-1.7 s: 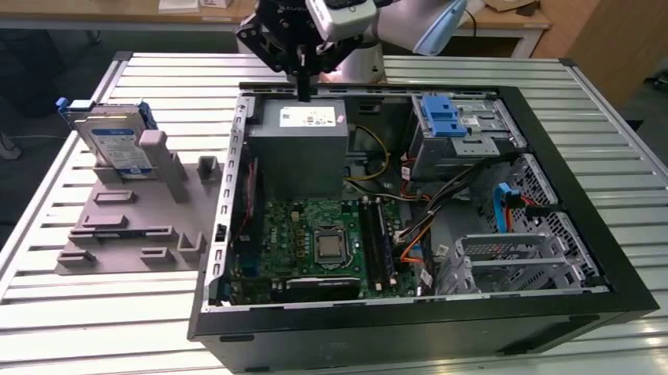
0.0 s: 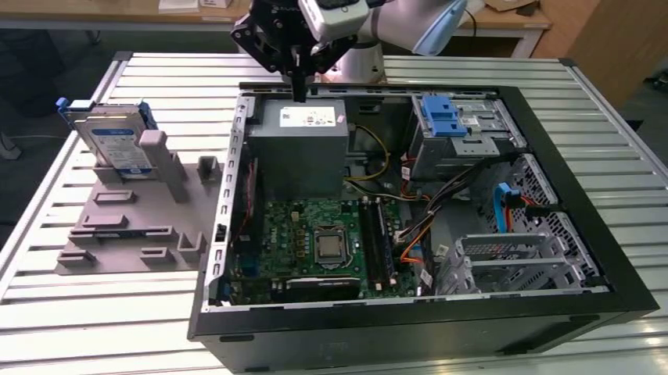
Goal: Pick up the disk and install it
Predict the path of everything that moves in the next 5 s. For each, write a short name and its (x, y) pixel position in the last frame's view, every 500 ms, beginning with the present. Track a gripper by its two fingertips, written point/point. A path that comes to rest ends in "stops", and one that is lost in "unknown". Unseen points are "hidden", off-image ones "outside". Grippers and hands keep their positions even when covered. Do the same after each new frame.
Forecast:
black robot gripper: (296, 101)/(303, 101) (293, 101)/(299, 101) (290, 101)/(296, 101) (288, 99)/(294, 99) (284, 98)/(290, 98) (279, 97)/(285, 97) (273, 97)/(280, 97) (268, 97)/(274, 97) (260, 96)/(266, 96) (252, 95)/(258, 95) (244, 95)/(250, 95)

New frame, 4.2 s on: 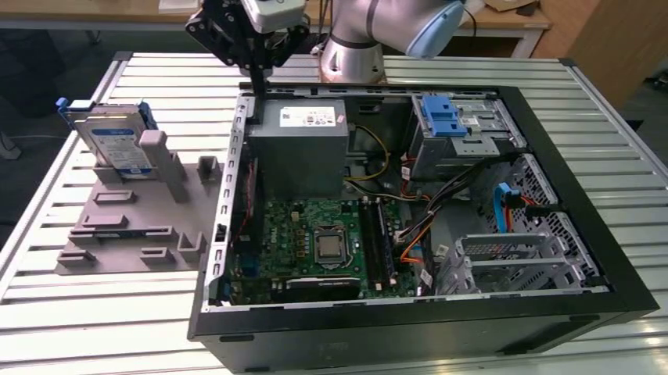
black robot gripper: (257, 96)/(263, 96) (249, 95)/(255, 95) (242, 94)/(248, 94) (235, 92)/(242, 92) (229, 92)/(235, 92) (228, 92)/(234, 92) (226, 92)/(233, 92) (224, 93)/(230, 93) stops

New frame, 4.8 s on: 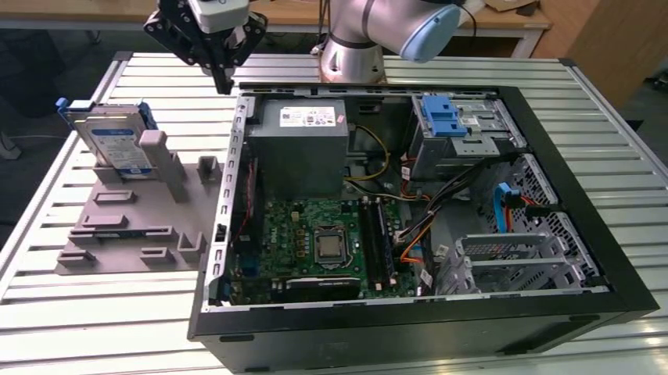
black robot gripper: (221, 93)/(228, 94) (219, 93)/(226, 94) (217, 94)/(224, 95) (215, 95)/(222, 96) (214, 95)/(220, 96) (212, 96)/(219, 97) stops

